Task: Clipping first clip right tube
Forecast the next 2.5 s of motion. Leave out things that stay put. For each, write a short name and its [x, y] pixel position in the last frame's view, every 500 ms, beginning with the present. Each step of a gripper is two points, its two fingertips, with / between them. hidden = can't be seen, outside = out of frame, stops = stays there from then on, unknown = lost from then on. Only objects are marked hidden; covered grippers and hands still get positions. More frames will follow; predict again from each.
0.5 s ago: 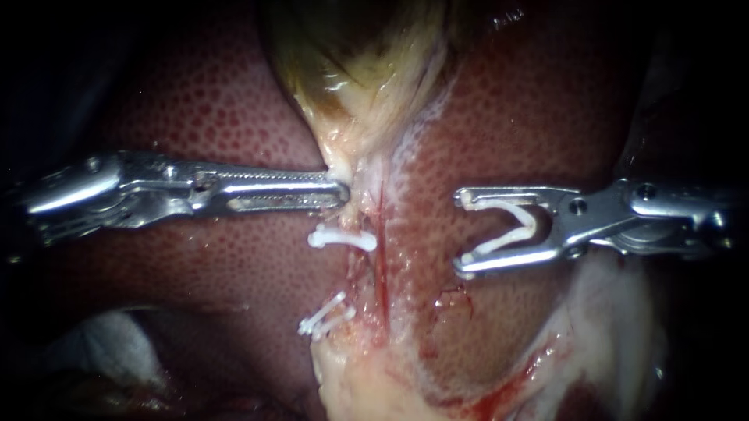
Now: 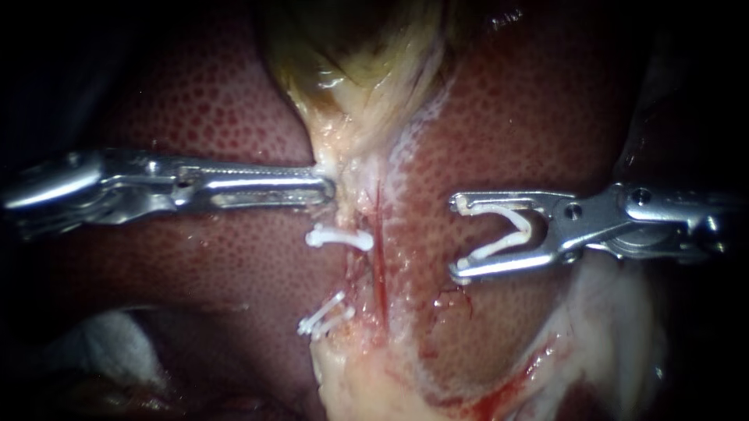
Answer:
white surgical clip: [499, 232] [498, 232] [464, 249] [414, 278] [384, 304] [375, 315]
green gallbladder with pale neck: [351, 68] [340, 71] [336, 73] stops
left gripper: [331, 179]/[335, 193] [273, 135]/[278, 152] [250, 120]/[257, 138] [251, 124]/[258, 141] [254, 127]/[261, 144] [256, 128]/[263, 146]
right gripper: [452, 202]/[452, 274] [451, 202]/[451, 274] [420, 221]/[417, 288] [379, 254]/[373, 311] [356, 284]/[348, 334] [346, 306]/[339, 335]

